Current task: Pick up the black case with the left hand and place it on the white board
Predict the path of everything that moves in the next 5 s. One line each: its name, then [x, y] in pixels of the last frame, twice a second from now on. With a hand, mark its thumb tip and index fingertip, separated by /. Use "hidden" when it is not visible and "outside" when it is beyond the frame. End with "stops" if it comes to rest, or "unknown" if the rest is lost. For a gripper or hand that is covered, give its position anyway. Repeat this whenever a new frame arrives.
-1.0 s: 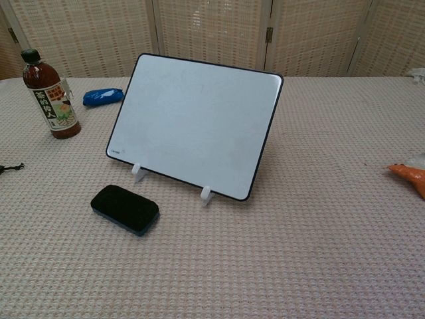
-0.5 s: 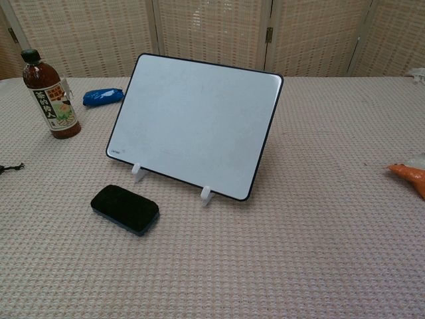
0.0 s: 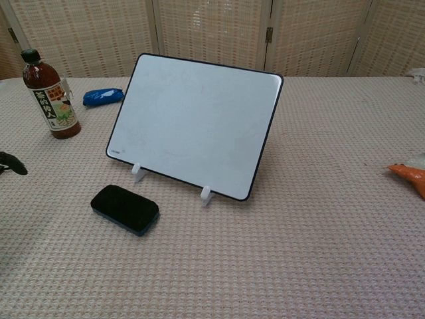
black rectangular case: [125, 210] [125, 210] [125, 210] [125, 210] [124, 211] [126, 190] [136, 133] [180, 106] [202, 106] [207, 110] [207, 110]
robot hand: [0, 233]/[25, 173] [49, 226]/[91, 171] [83, 225]/[123, 180] [89, 225]/[128, 186] [96, 224]/[130, 193] [106, 202]/[130, 174] [121, 151]/[135, 114] [167, 122]/[178, 87] [188, 120]/[200, 90] [191, 126]/[207, 91] [189, 127]/[208, 83]

